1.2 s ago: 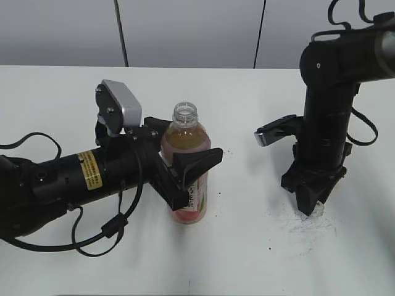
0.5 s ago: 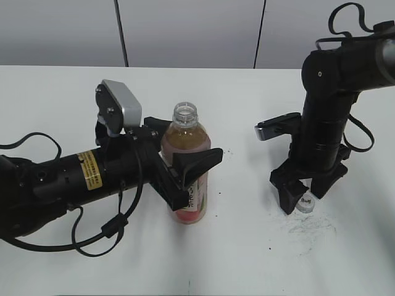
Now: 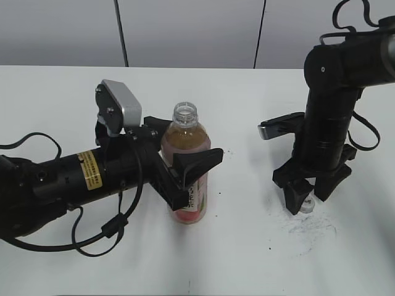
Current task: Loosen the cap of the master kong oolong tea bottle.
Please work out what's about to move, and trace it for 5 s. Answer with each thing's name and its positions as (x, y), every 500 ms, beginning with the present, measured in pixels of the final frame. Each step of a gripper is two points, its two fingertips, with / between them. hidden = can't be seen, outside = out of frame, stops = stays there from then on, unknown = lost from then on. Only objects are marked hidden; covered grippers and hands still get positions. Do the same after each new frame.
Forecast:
robot's left gripper: (203, 131)/(220, 151) (202, 127)/(222, 152) (198, 115)/(220, 139) (190, 79)/(215, 103) (170, 61)/(198, 86) (96, 72)/(129, 98) (15, 164)/(52, 175) outside stops
robot's right gripper: (294, 212)/(317, 200) (295, 210)/(319, 199) (297, 202)/(321, 191) (298, 203)/(322, 191) (298, 204)/(322, 192) (303, 209)/(327, 197) (309, 216)/(334, 204) (311, 182)/(339, 172) (393, 224)/outside outside outside

